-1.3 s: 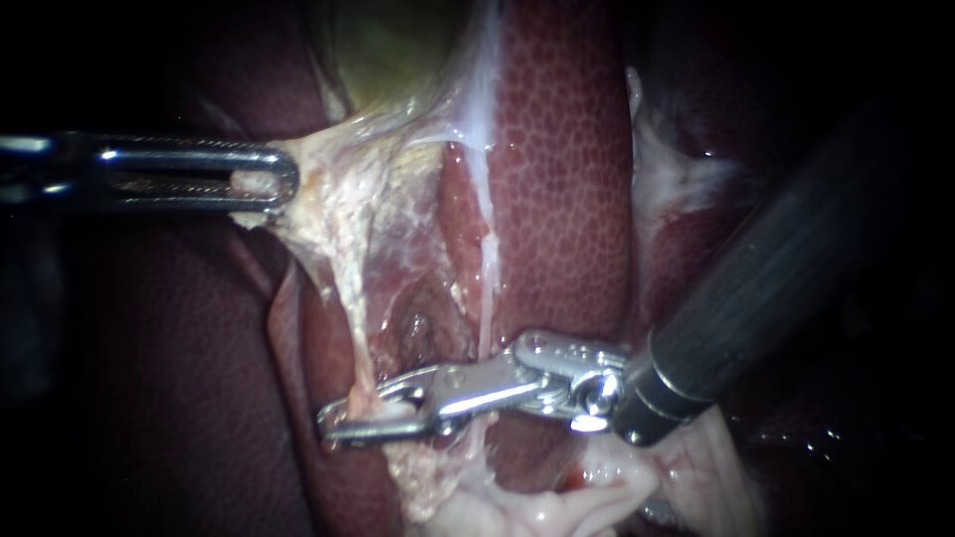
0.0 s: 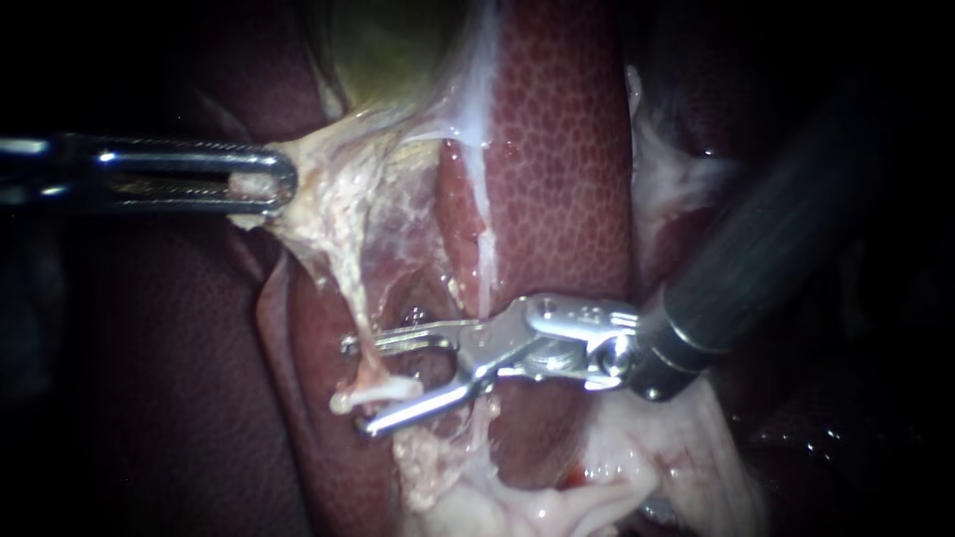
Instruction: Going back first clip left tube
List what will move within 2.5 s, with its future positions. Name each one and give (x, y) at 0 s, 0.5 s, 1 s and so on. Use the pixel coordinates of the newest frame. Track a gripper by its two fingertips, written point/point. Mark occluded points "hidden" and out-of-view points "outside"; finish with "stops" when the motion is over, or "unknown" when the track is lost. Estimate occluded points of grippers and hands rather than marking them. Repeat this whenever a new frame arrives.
white surgical clip: (375, 394) (378, 400) (382, 406) (406, 405) (432, 404) (434, 403)
green gallbladder with pale duct: (376, 134) (375, 136) (373, 137) (389, 137) (406, 131) (410, 131)
left gripper: (294, 166)/(291, 195) (292, 166)/(289, 195) (289, 166)/(286, 195) (342, 178)/(338, 205) (404, 199)/(400, 221) (418, 210)/(413, 231)
right gripper: (343, 345)/(363, 430) (451, 303)/(471, 392) (558, 261)/(579, 354) stops

